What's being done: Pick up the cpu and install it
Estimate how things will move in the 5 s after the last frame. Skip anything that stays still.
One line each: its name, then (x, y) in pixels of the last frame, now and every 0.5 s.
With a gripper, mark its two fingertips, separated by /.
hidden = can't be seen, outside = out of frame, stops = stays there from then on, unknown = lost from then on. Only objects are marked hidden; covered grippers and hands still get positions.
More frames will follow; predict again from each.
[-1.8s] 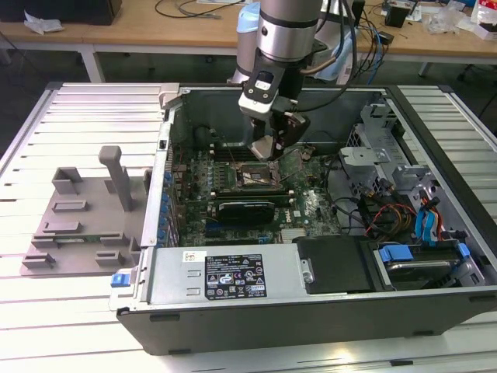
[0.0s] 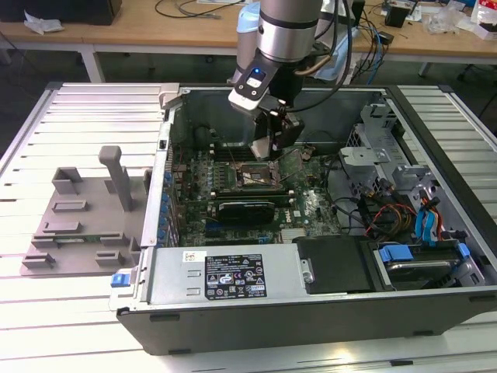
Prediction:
silver square CPU: (265, 147) (265, 147) (265, 147) (265, 147) (265, 147) (265, 148) (264, 150) (264, 150) (264, 151) (263, 155) (261, 158)
gripper: (272, 156)/(261, 140) (271, 156)/(261, 140) (271, 156)/(262, 140) (270, 156)/(262, 140) (269, 157)/(263, 140) (269, 157)/(263, 141) (269, 159)/(263, 143) (269, 160)/(263, 143) (269, 160)/(263, 143) (268, 162)/(263, 145) (266, 166)/(262, 149)

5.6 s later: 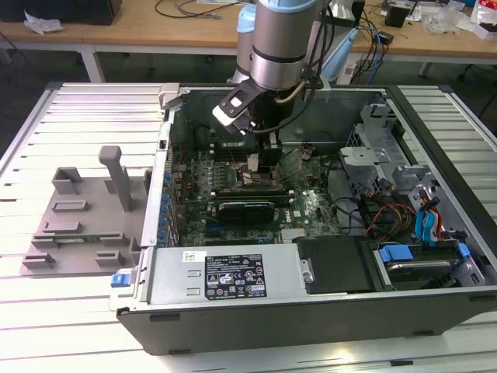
silver square CPU: (260, 162) (259, 164) (258, 167) (257, 170) stops
gripper: (263, 171)/(259, 154) (261, 175)/(258, 159) (259, 180)/(256, 164) (258, 182)/(255, 165) (257, 182)/(255, 166) (257, 183)/(255, 167) (257, 183)/(255, 167) (257, 173)/(256, 165) (255, 173)/(255, 173) (259, 174)/(259, 174) (260, 169)/(260, 168)

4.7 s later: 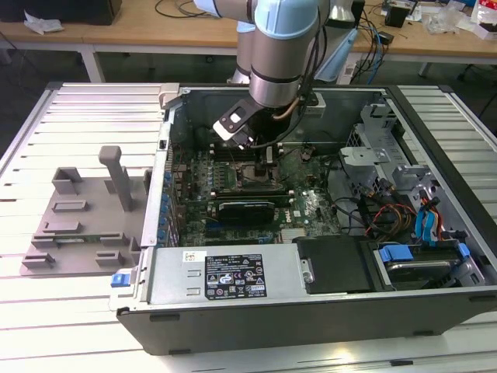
gripper: (259, 173)/(259, 172) (260, 166)/(260, 165) (261, 159)/(261, 158) (262, 152)/(262, 151) (263, 144)/(263, 144) (263, 140)/(263, 139) (264, 136)/(264, 135) (264, 131)/(264, 131) (264, 131)/(264, 131) (264, 131)/(264, 131) (270, 131)/(270, 131)

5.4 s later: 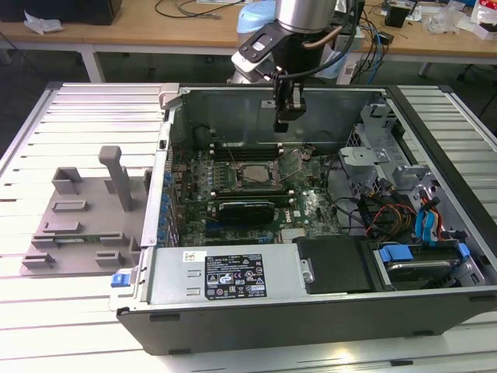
gripper: (279, 131)/(279, 131) (290, 131)/(290, 131) (305, 133)/(305, 133) (308, 138)/(308, 138) (311, 143)/(311, 143) (314, 145)/(314, 145) (315, 148)/(315, 148) (314, 150)/(314, 149) (314, 152)/(314, 151) (312, 157)/(312, 156) (310, 158)/(310, 158)

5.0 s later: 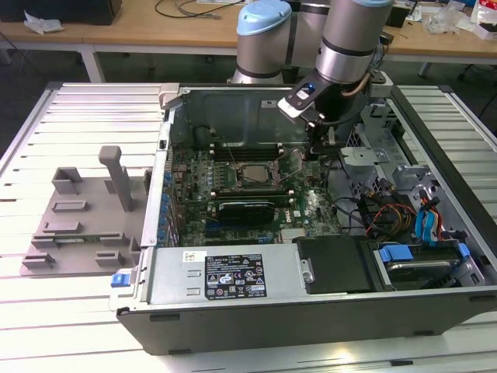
metal CPU socket retention frame: (289, 165) (287, 163) (285, 162) (283, 161) (281, 161) (278, 161) (276, 160) (273, 160) (261, 170) (256, 173) (256, 173)
gripper: (310, 158)/(310, 158) (305, 159)/(304, 158) (300, 159)/(300, 158) (297, 159)/(297, 159) (295, 159)/(295, 159) (290, 159)/(290, 159) (286, 159)/(286, 159) (283, 160)/(283, 159) (279, 160)/(279, 160) (276, 160)/(276, 160) (270, 161)/(270, 161)

